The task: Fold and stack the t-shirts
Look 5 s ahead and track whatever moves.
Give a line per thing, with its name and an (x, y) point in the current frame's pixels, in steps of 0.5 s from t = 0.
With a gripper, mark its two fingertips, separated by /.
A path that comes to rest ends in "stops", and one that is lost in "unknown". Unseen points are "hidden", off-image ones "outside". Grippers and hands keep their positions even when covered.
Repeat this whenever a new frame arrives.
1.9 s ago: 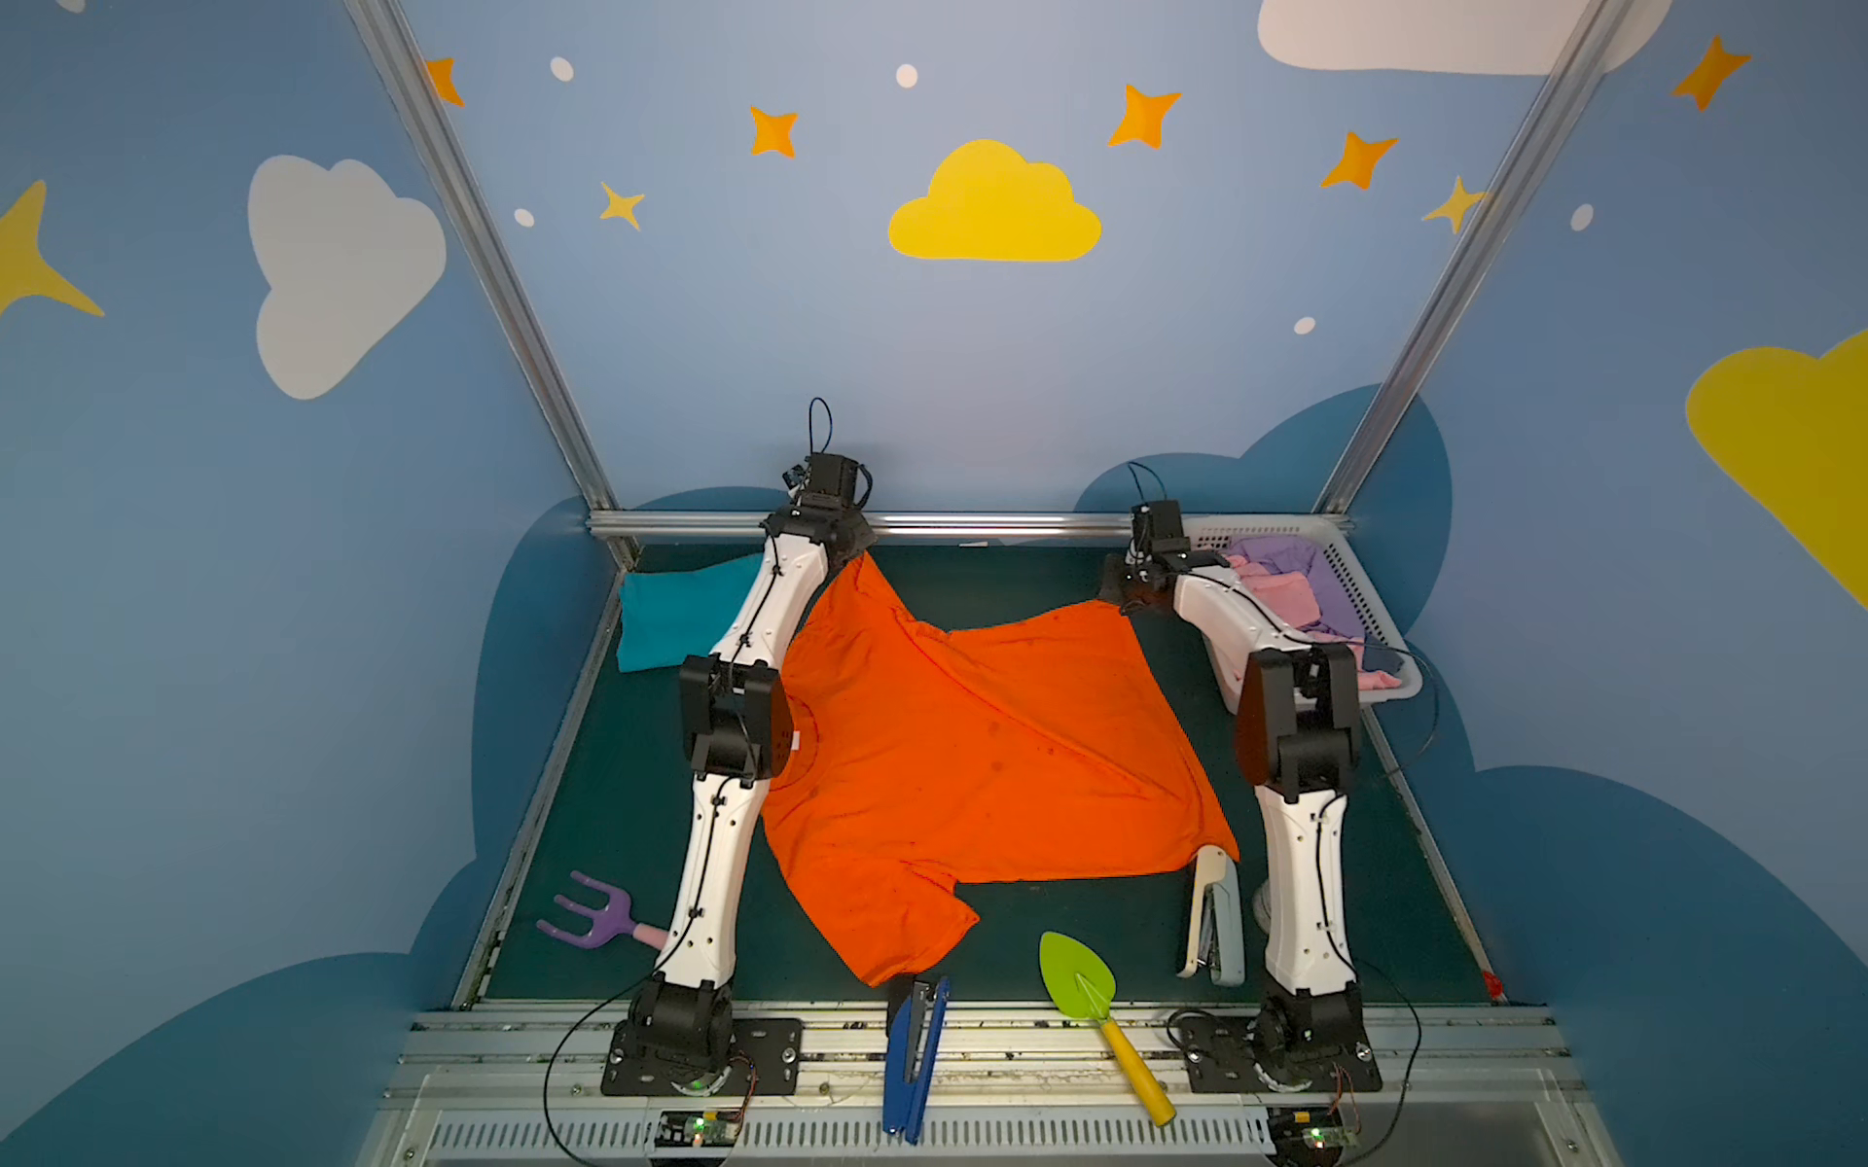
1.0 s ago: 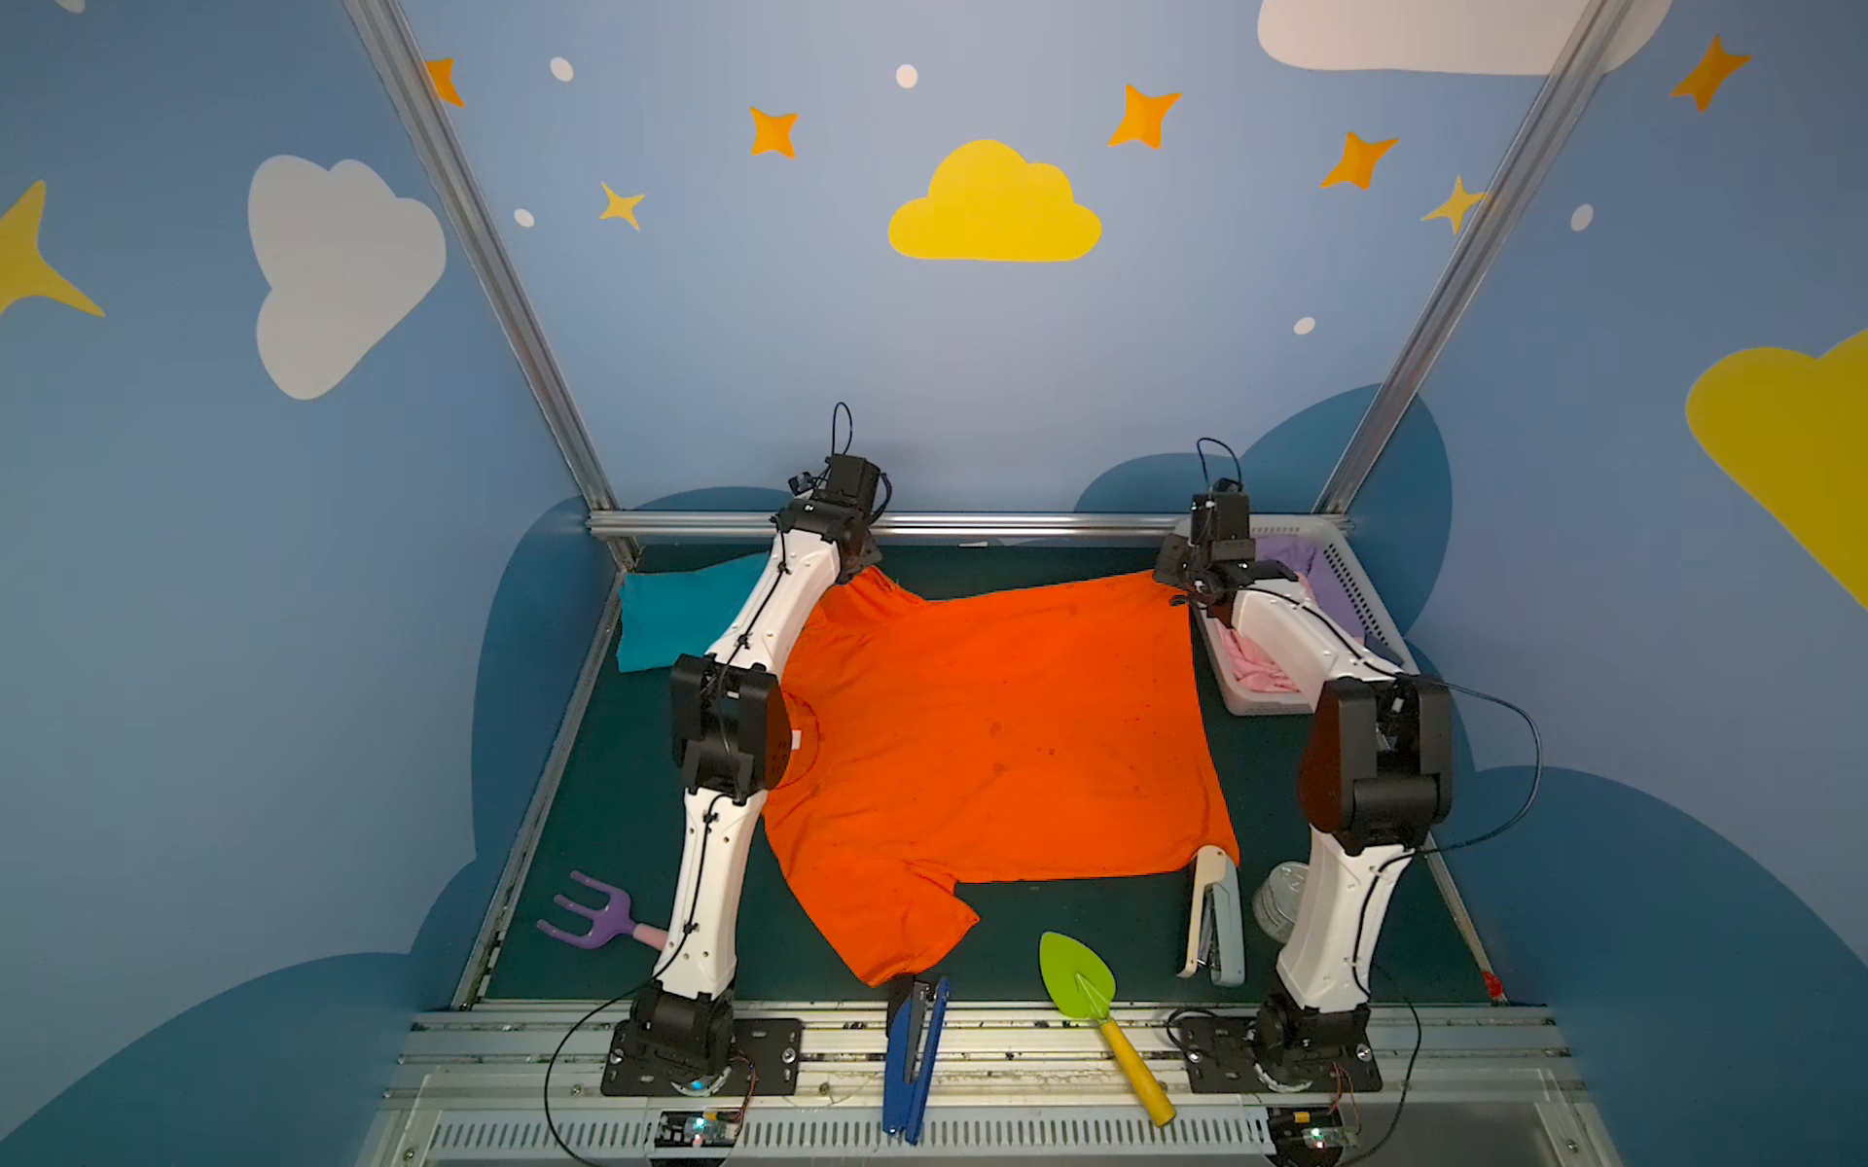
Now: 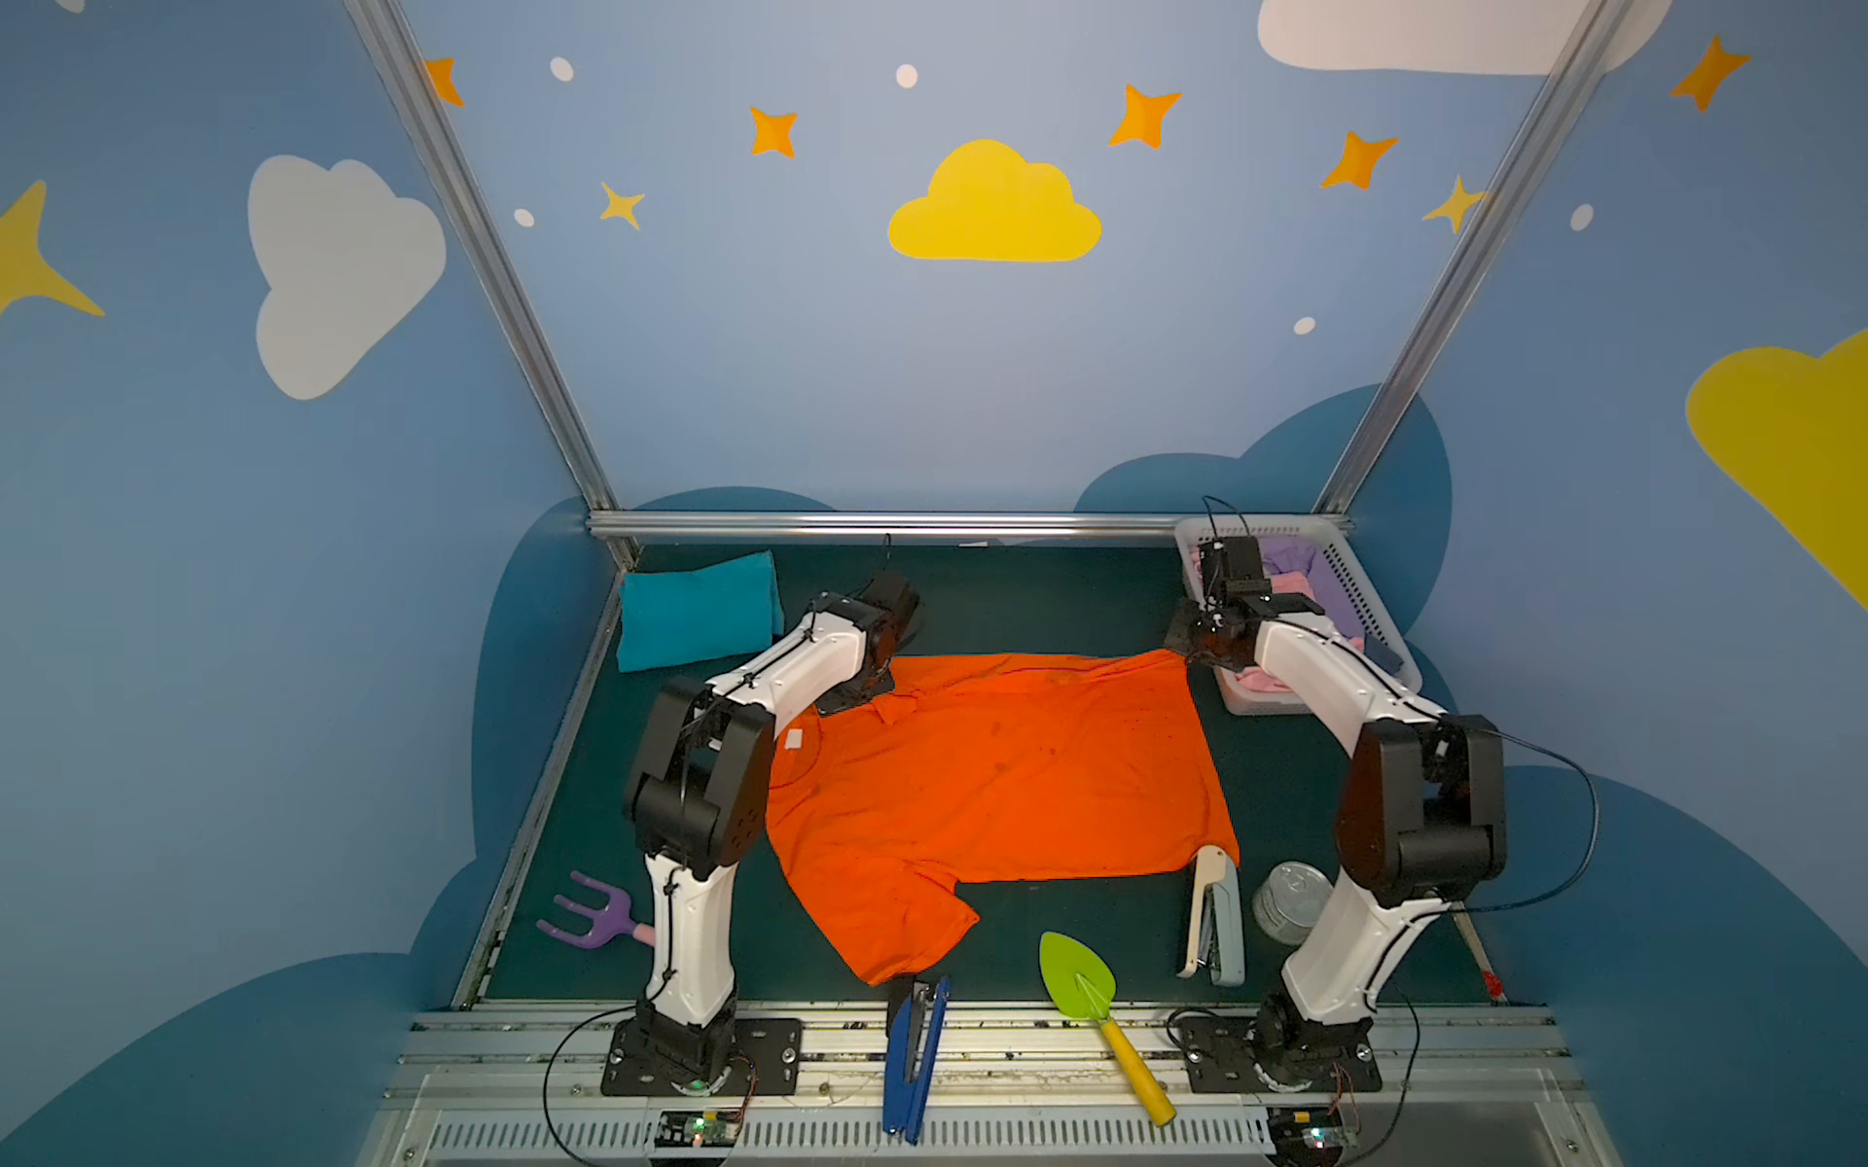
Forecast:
left gripper: (864, 700)/(876, 697) (858, 721)/(870, 715) (838, 753)/(879, 735) (838, 757)/(879, 739) (817, 756)/(859, 736) (793, 680)/(827, 663) (788, 683)/(817, 668) (778, 685)/(797, 676) (776, 709)/(807, 692) (807, 739)/(848, 718) (844, 774)/(888, 753)
right gripper: (1173, 648)/(1182, 656) (1188, 665)/(1197, 674) (1191, 680)/(1220, 697) (1160, 683)/(1196, 702) (1035, 728)/(1078, 734) (909, 779)/(953, 767) (899, 776)/(940, 767) (940, 789)/(984, 783) (965, 774)/(1013, 772) (994, 759)/(1040, 761) (1020, 750)/(1067, 755)

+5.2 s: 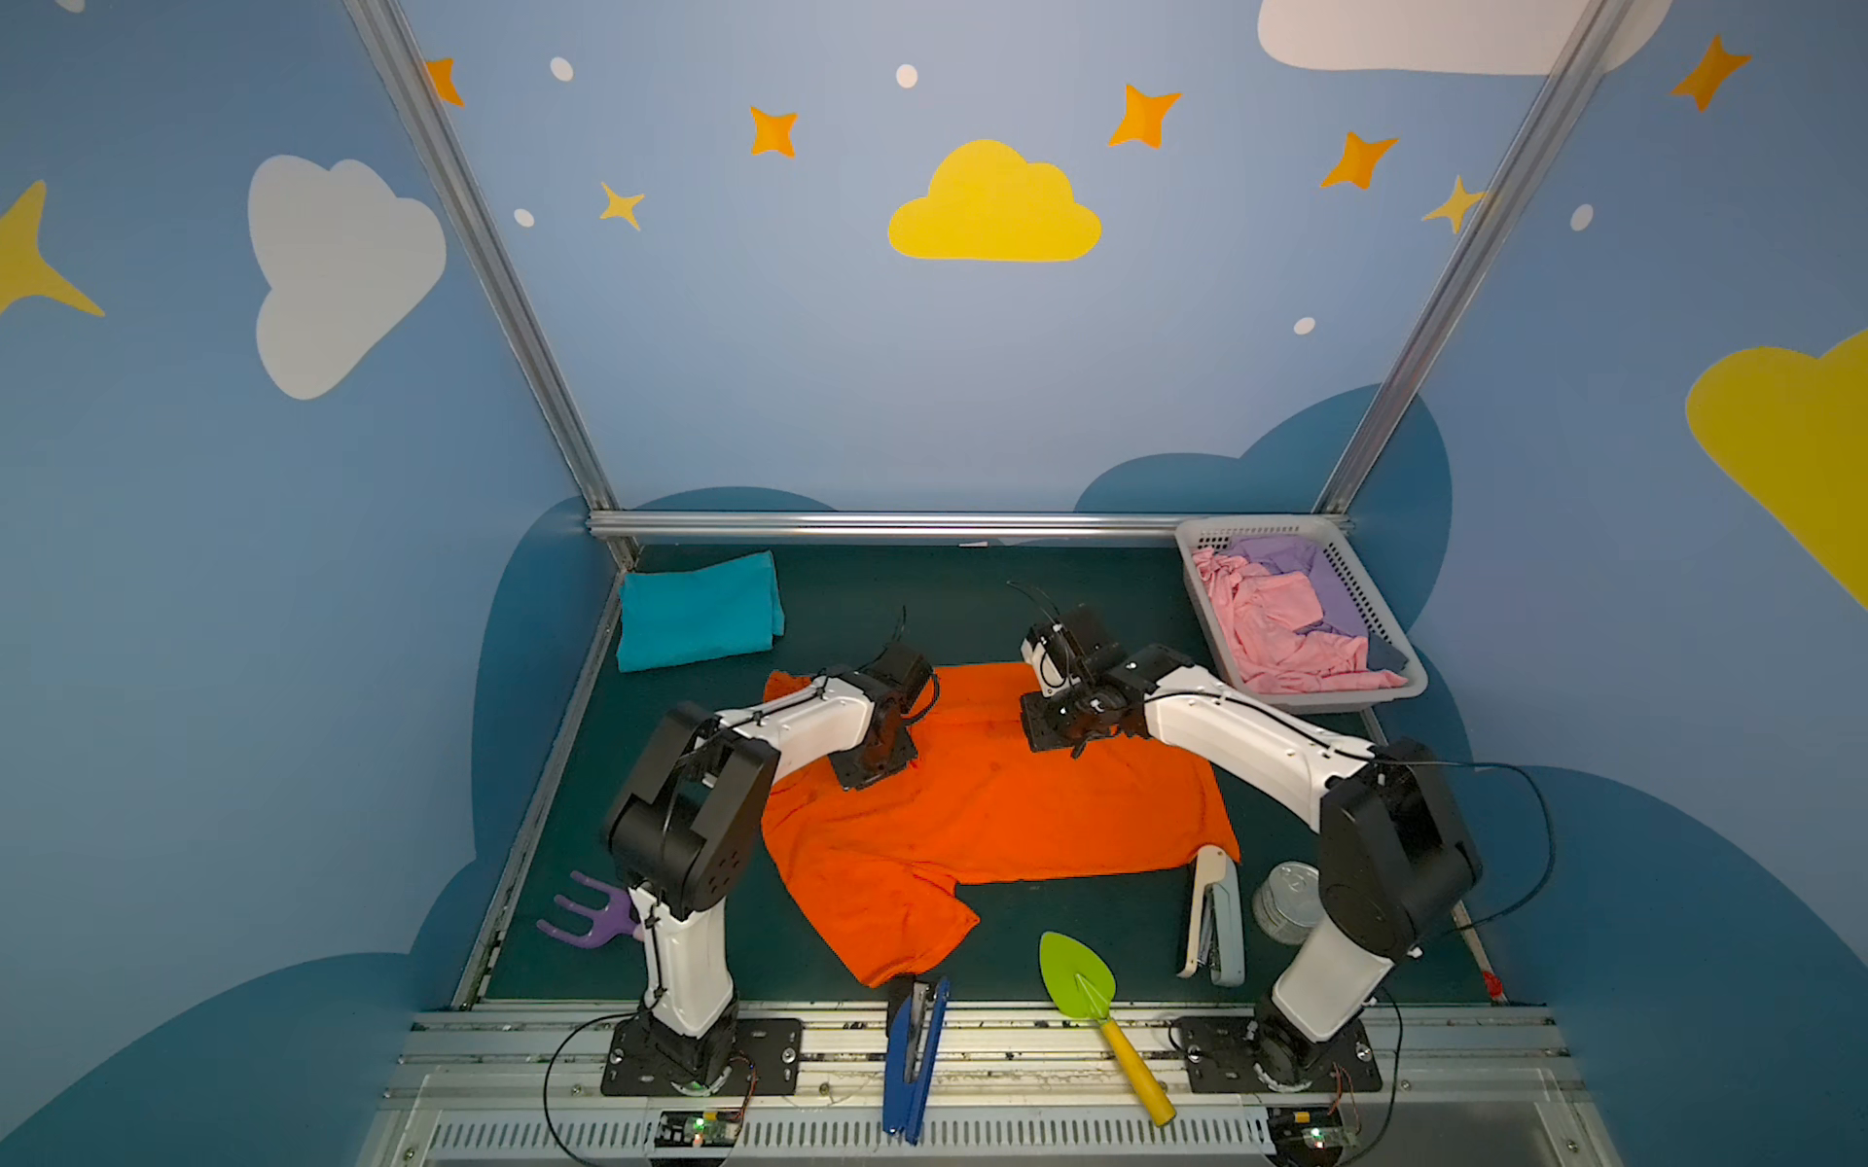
left gripper: (858, 788)/(905, 767) (844, 797)/(893, 776) (829, 807)/(881, 784) (830, 800)/(882, 778) (843, 781)/(892, 761) (855, 761)/(902, 744) (853, 748)/(899, 731) (850, 735)/(897, 717) (861, 721)/(908, 703) (899, 718)/(947, 702) (924, 698)/(970, 684)
right gripper: (1030, 747)/(1077, 753) (1032, 752)/(1078, 756) (1033, 757)/(1079, 760) (1052, 750)/(1099, 753) (1084, 735)/(1132, 740) (1115, 721)/(1165, 726) (1116, 717)/(1165, 724) (1118, 713)/(1165, 721) (1123, 719)/(1169, 728) (1105, 742)/(1155, 748) (1088, 734)/(1138, 739)

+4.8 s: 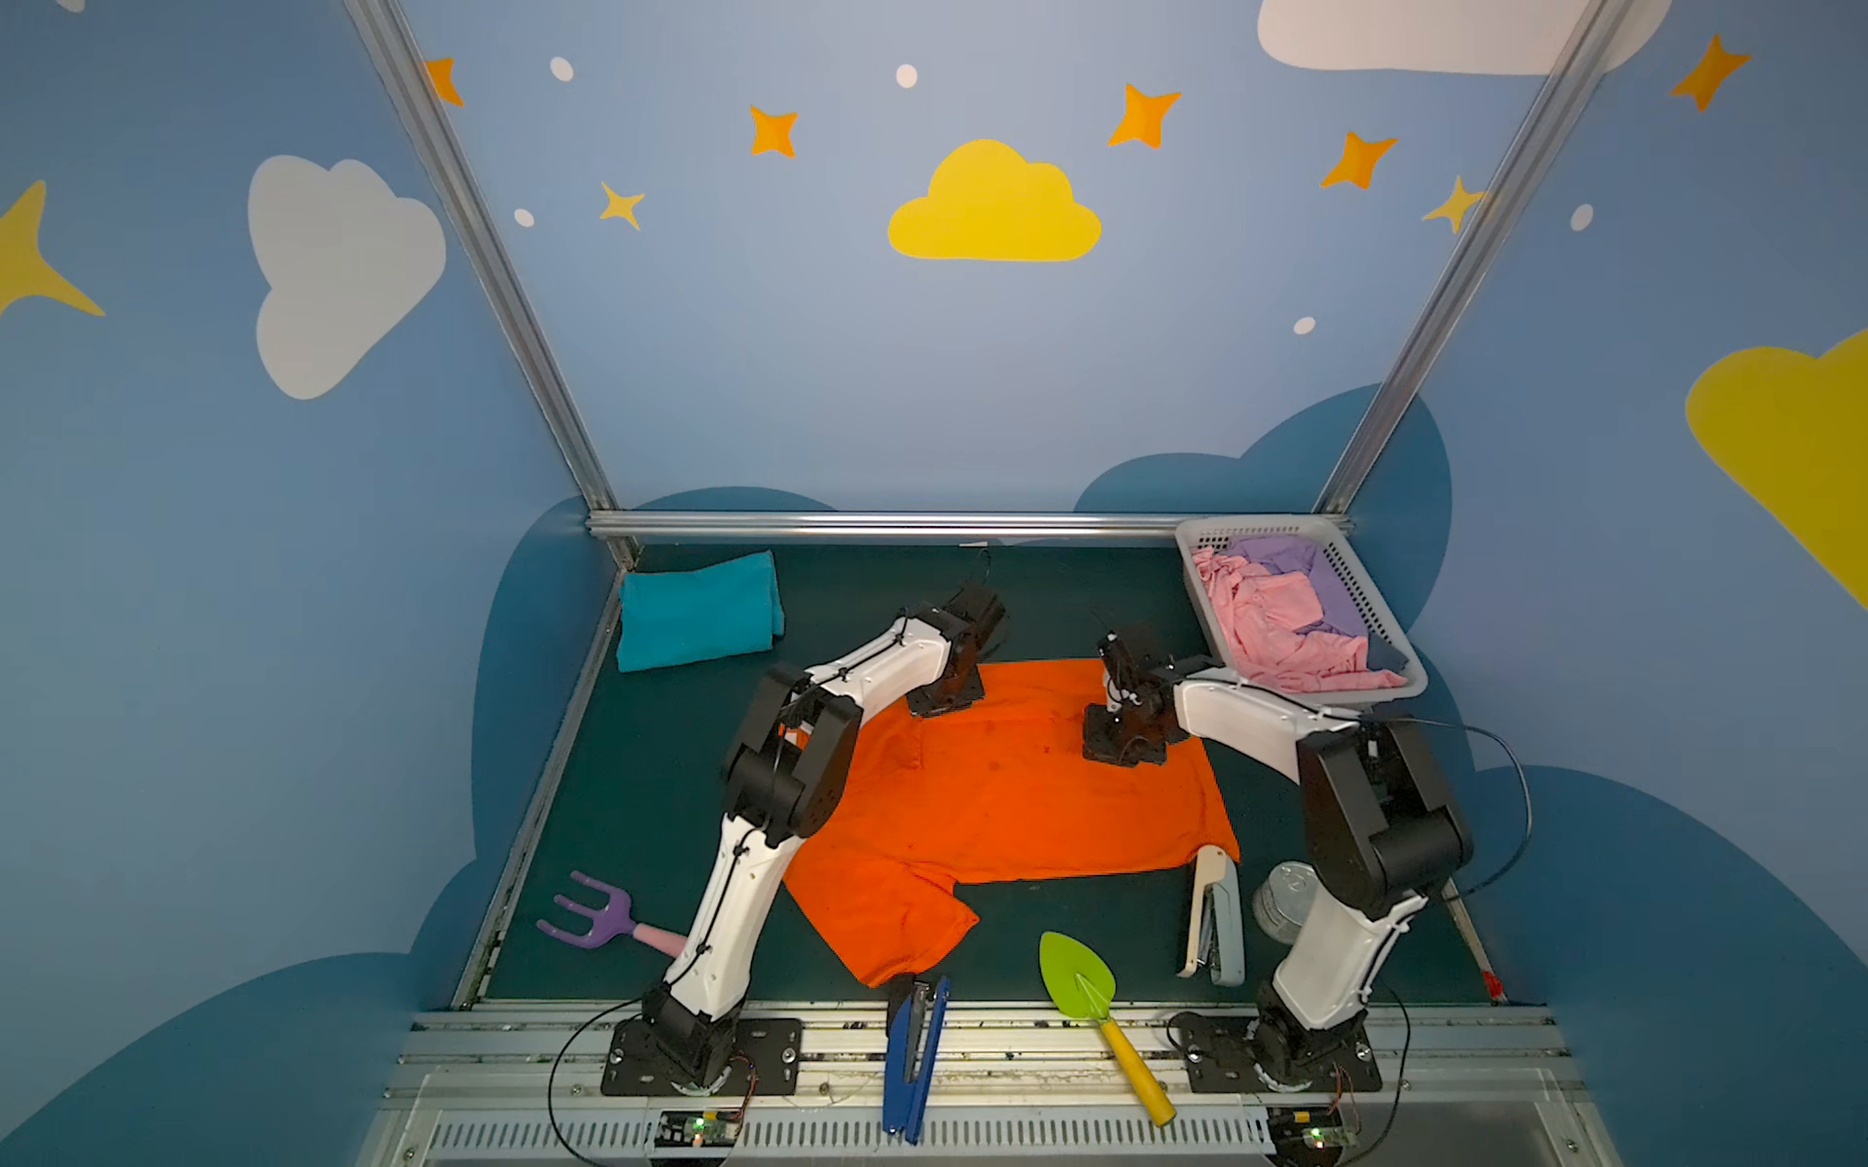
left gripper: (925, 718)/(975, 703) (922, 668)/(963, 656) (914, 668)/(952, 659) (843, 780)/(891, 762) (793, 857)/(844, 834) (771, 894)/(827, 868) (781, 952)/(841, 931) (826, 981)/(882, 970) (842, 978)/(893, 965) (813, 984)/(871, 966) (820, 1004)/(879, 980)
right gripper: (1092, 759)/(1144, 761) (1083, 697)/(1130, 706) (1103, 724)/(1150, 735) (1142, 728)/(1191, 742) (1100, 687)/(1148, 695) (1079, 710)/(1130, 712) (1107, 734)/(1158, 739) (1143, 743)/(1193, 756) (1155, 749)/(1205, 763) stops

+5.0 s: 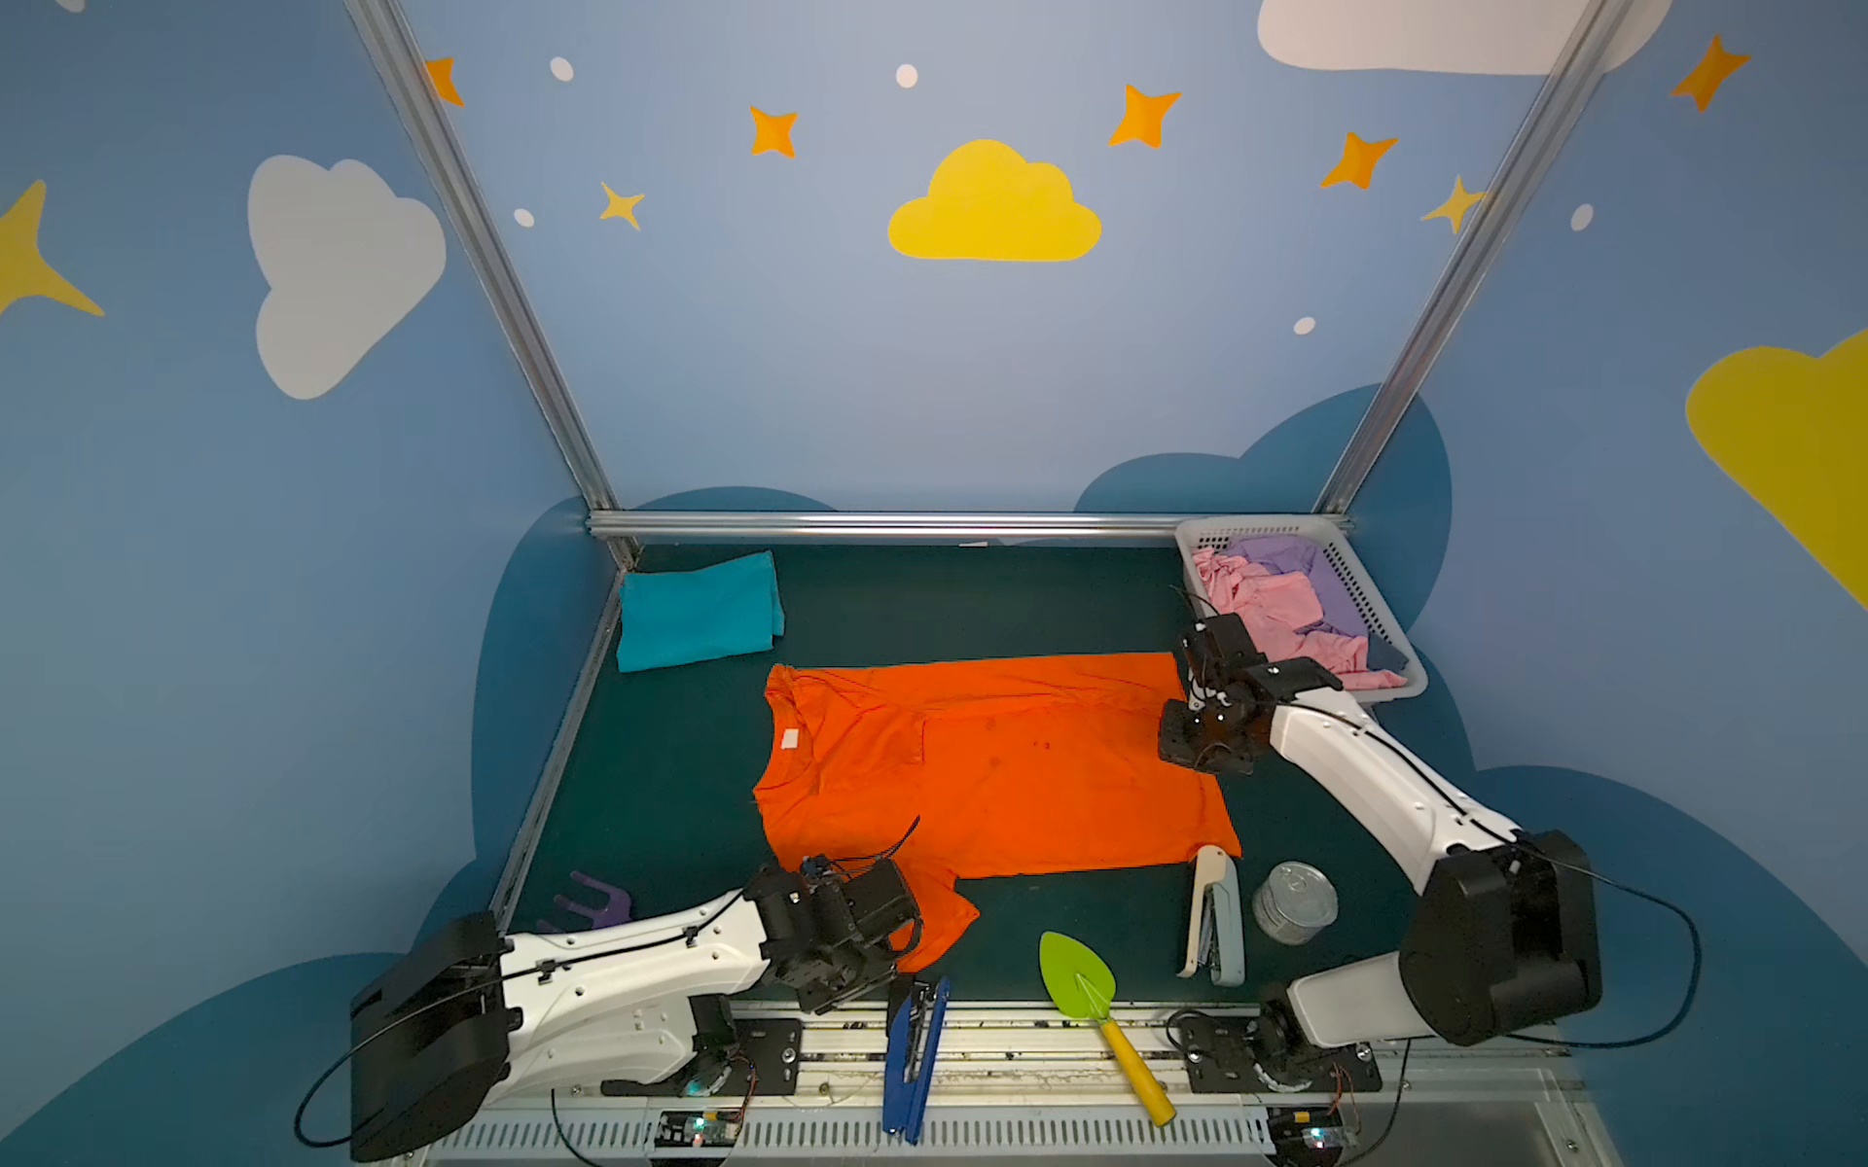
orange t-shirt: (975, 785) (975, 785) (977, 778) (985, 769) (986, 761) (986, 754) (986, 746) stops
left gripper: (820, 1004)/(879, 980) (855, 986)/(870, 977) (828, 933)/(841, 924) (832, 852)/(842, 843) (841, 790)/(850, 781) (858, 760)/(867, 751) (862, 734)/(871, 725) (855, 729)/(864, 720) stops
right gripper: (1165, 756)/(1214, 770) (1167, 764)/(1217, 779) (1177, 796)/(1224, 813) (1207, 812)/(1247, 841) (1212, 825)/(1240, 850) (1214, 811)/(1225, 819) (1214, 772)/(1223, 781) (1214, 789)/(1223, 798) (1216, 784)/(1225, 793) (1219, 764)/(1228, 773) (1215, 743)/(1231, 757)

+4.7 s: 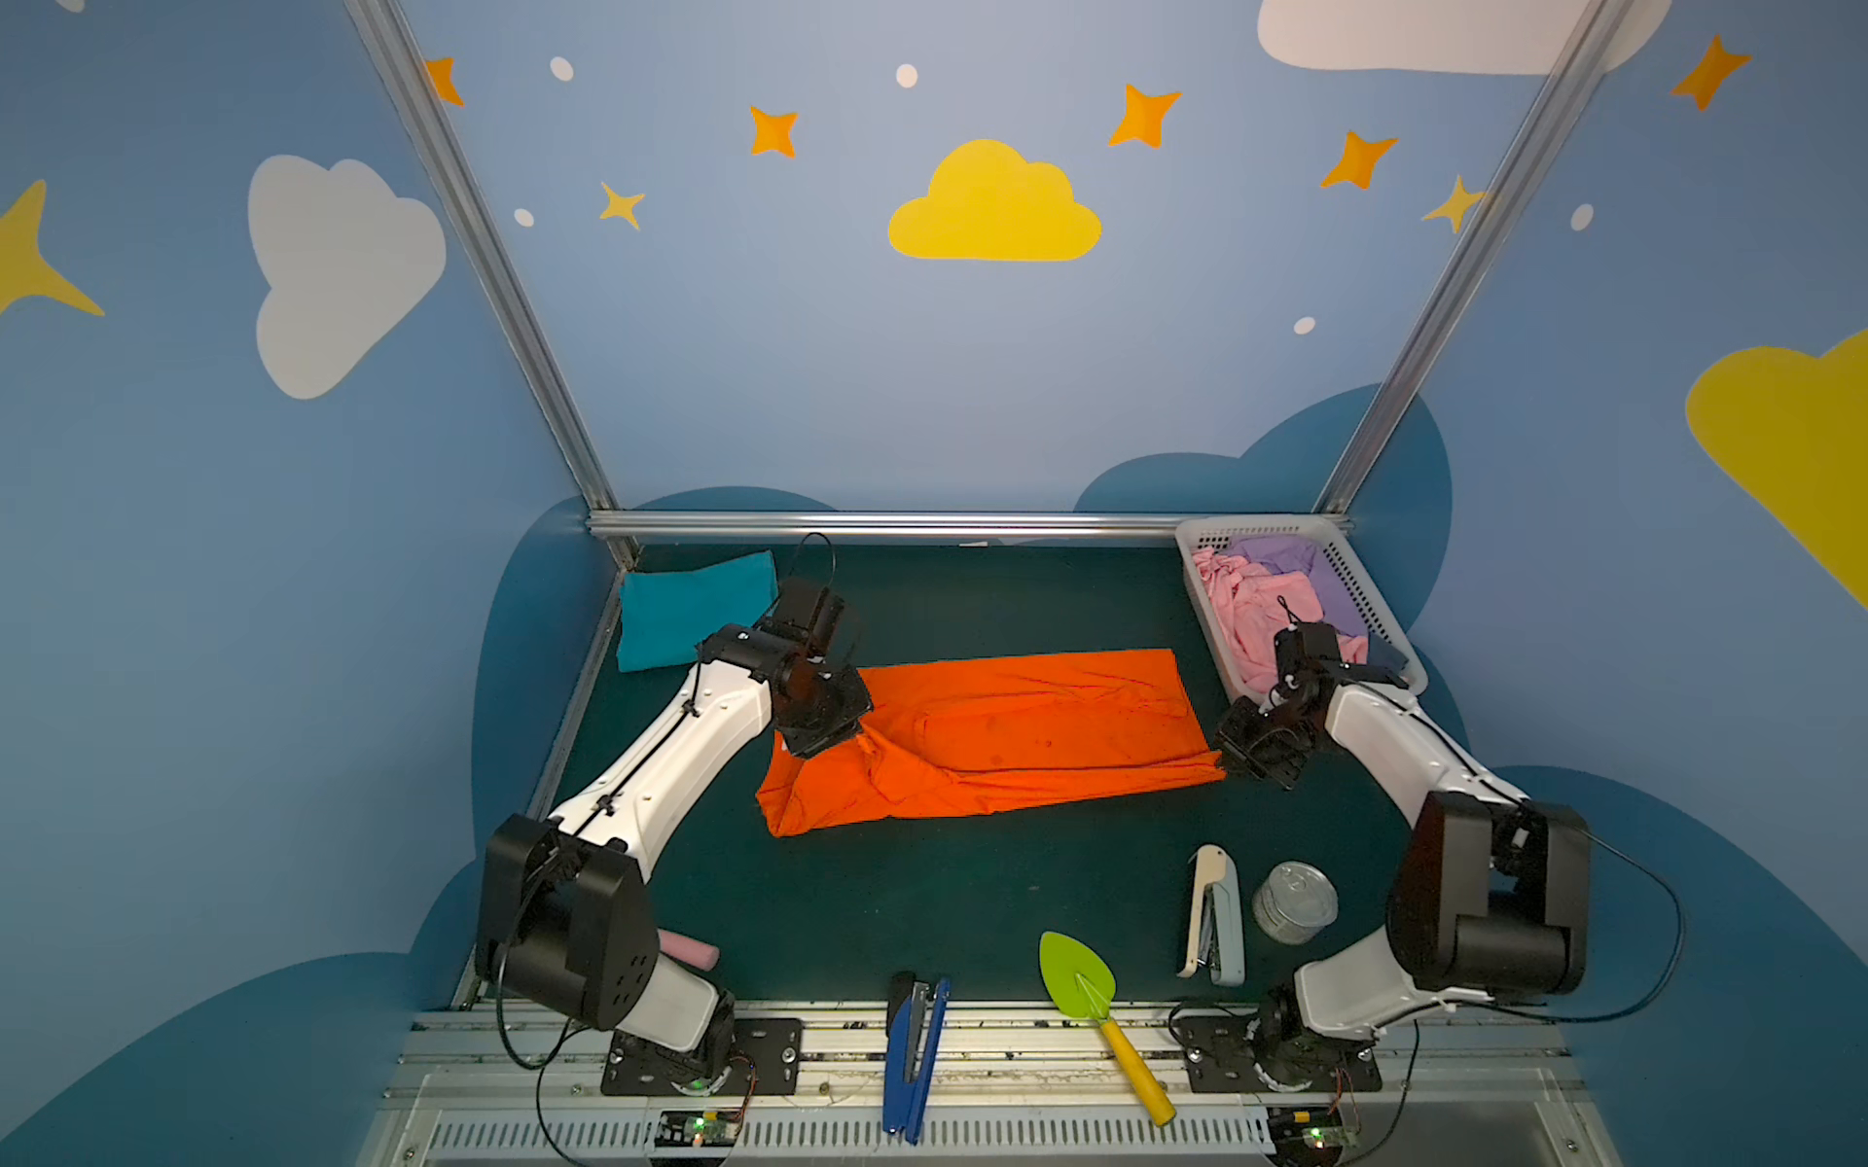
left gripper: (849, 729)/(858, 721) (848, 726)/(858, 717) (847, 722)/(858, 713) (840, 694)/(864, 682) (829, 651)/(873, 633) (746, 742)/(796, 722) (724, 826)/(776, 809) (729, 833)/(770, 814) (750, 817)/(761, 809) (749, 817)/(760, 808) (771, 779)/(782, 770)
right gripper: (1220, 756)/(1229, 764) (1212, 735)/(1232, 752) (1203, 714)/(1236, 740) (1128, 720)/(1171, 742) (1010, 744)/(1060, 753) (883, 782)/(930, 780) (865, 783)/(898, 783) (880, 755)/(891, 760) (925, 711)/(940, 714) (927, 715)/(957, 721) (1001, 680)/(1039, 686)

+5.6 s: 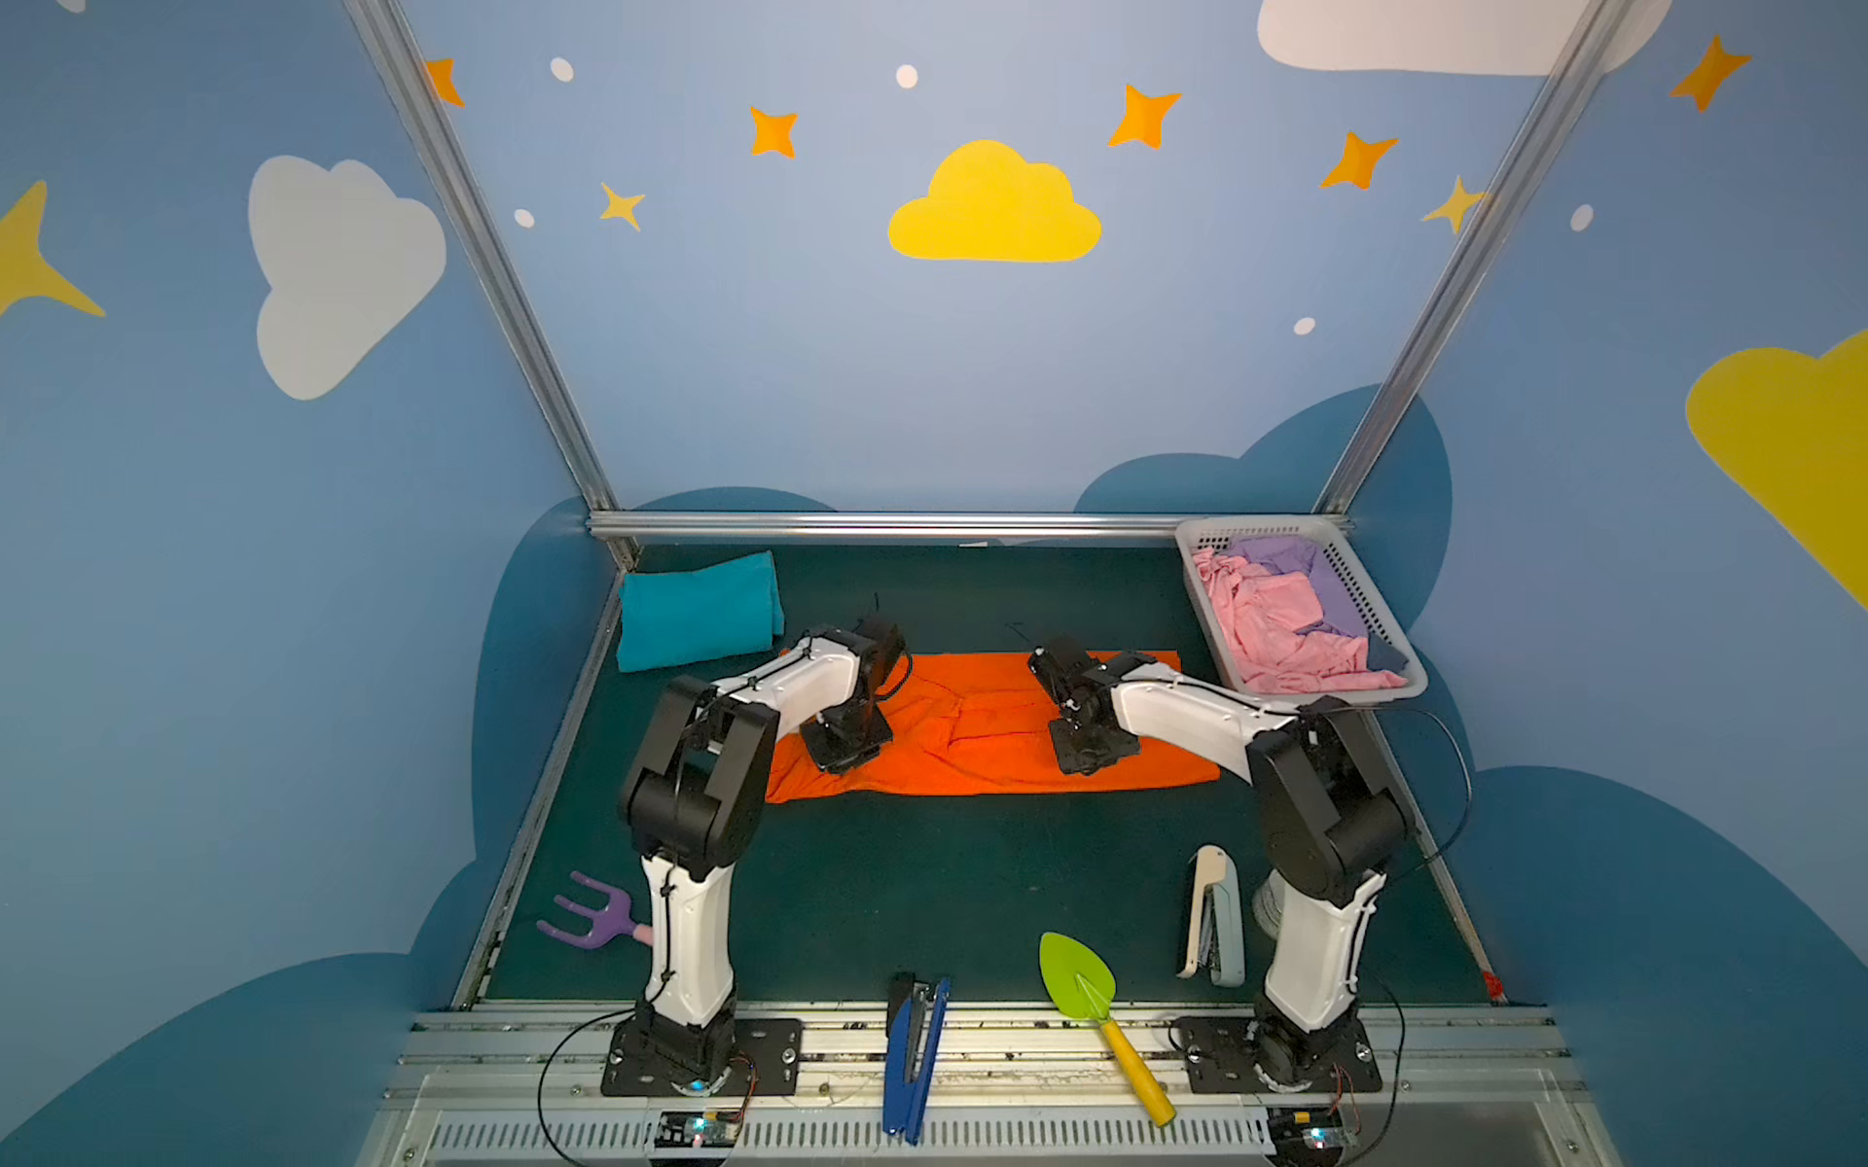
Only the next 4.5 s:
orange t-shirt: (986, 724) (1022, 686) (1052, 675) (1062, 677) (1038, 694) (1011, 713) (991, 731) (985, 751) (979, 772) (980, 774)
left gripper: (849, 764)/(861, 759) (897, 681)/(909, 675) (906, 627)/(918, 619) (913, 621)/(925, 613) (914, 621)/(925, 612) (906, 614)/(918, 605) (904, 611)/(915, 602) (912, 617)/(924, 608) (921, 623)/(932, 614) (864, 620)/(889, 606)
right gripper: (1065, 770)/(1115, 764) (997, 822)/(1044, 812) (967, 803)/(1012, 795) (1057, 780)/(1104, 779) (1043, 806)/(1091, 800) (962, 845)/(1007, 831) (905, 879)/(949, 861) (908, 899)/(953, 878) (910, 918)/(957, 895) (930, 902)/(977, 883)

